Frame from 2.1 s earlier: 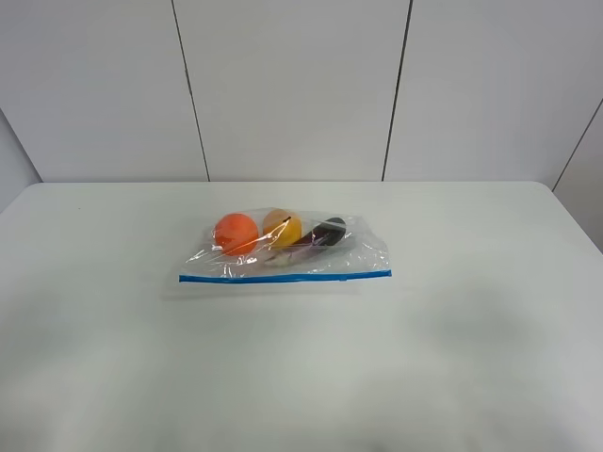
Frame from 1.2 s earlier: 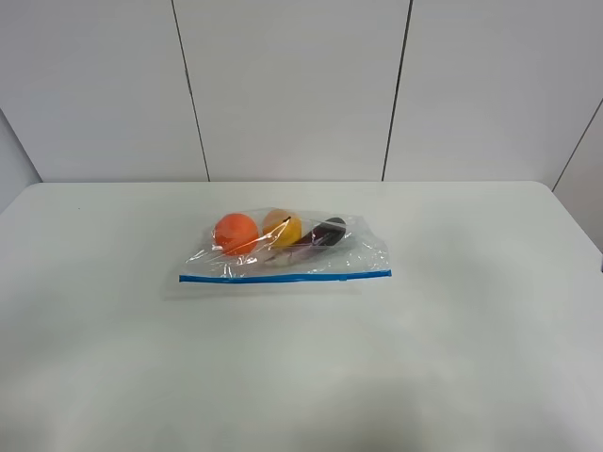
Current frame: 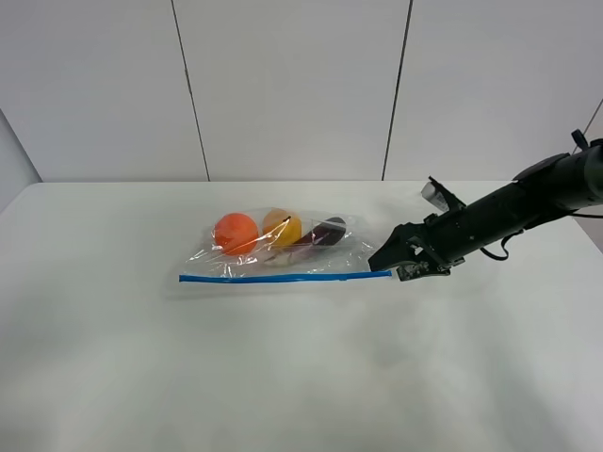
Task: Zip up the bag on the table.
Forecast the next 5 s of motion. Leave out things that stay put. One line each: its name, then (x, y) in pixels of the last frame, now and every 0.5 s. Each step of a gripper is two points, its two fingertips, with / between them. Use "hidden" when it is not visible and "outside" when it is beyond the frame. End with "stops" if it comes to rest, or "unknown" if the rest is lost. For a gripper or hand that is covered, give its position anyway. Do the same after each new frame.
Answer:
clear zip bag of produce with blue zipper: (285, 249) (285, 249) (285, 249) (284, 244) (282, 238) (280, 225) (278, 223) stops
left gripper: outside outside outside outside outside outside outside outside outside (115, 151)/(140, 191) (214, 186)/(229, 228)
right gripper: (369, 266)/(399, 277) (362, 271)/(384, 281) (362, 272)/(377, 281) (361, 268)/(370, 275) (359, 260)/(362, 266) (353, 233)/(355, 240) (346, 231)/(348, 238) (341, 234)/(343, 241) stops

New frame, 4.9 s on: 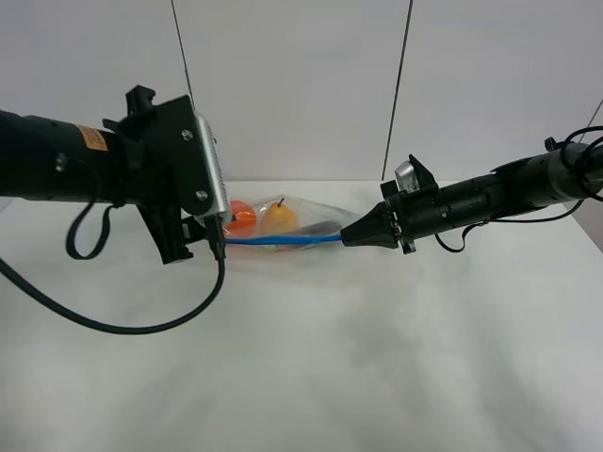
clear zip bag of produce with blue zipper: (274, 224) (274, 224) (274, 224) (274, 224) (274, 224) (274, 225) (274, 225) (274, 226) (275, 222) (279, 218) (285, 214)
left gripper: (207, 184)/(222, 225) (251, 201)/(264, 246) (296, 209)/(305, 253) (300, 215)/(314, 257) (309, 221)/(318, 255) (314, 232)/(320, 250) (320, 241)/(322, 246) (322, 242)/(323, 246) (319, 234)/(321, 239) (303, 225)/(304, 231) (263, 210)/(264, 215)

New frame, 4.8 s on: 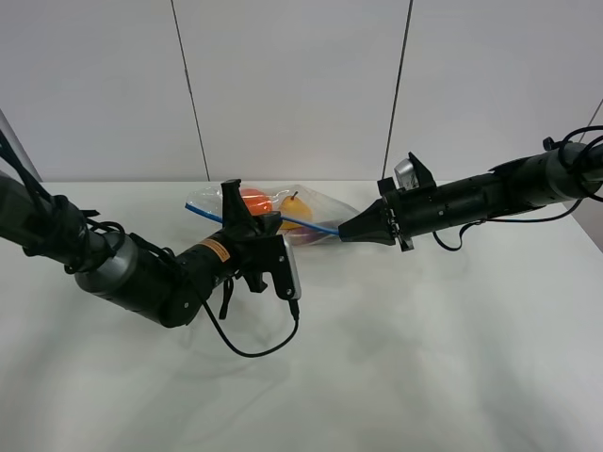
left gripper: (280, 214)/(281, 219) (238, 204)/(239, 209) (202, 195)/(203, 200) (186, 188)/(192, 205) (171, 183)/(186, 218) (161, 198)/(174, 224) (151, 219)/(163, 226) (122, 238)/(153, 231) (80, 242)/(136, 241) (31, 254)/(90, 253) outside

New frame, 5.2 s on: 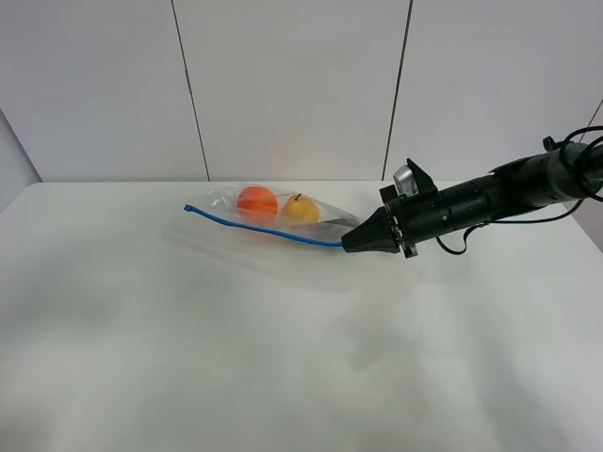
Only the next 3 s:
right gripper: (342, 241)/(344, 248) (343, 241)/(346, 248) (364, 238)/(386, 245) (385, 234)/(427, 242) (435, 231)/(488, 228) (494, 275)/(554, 263) (529, 315)/(594, 298)

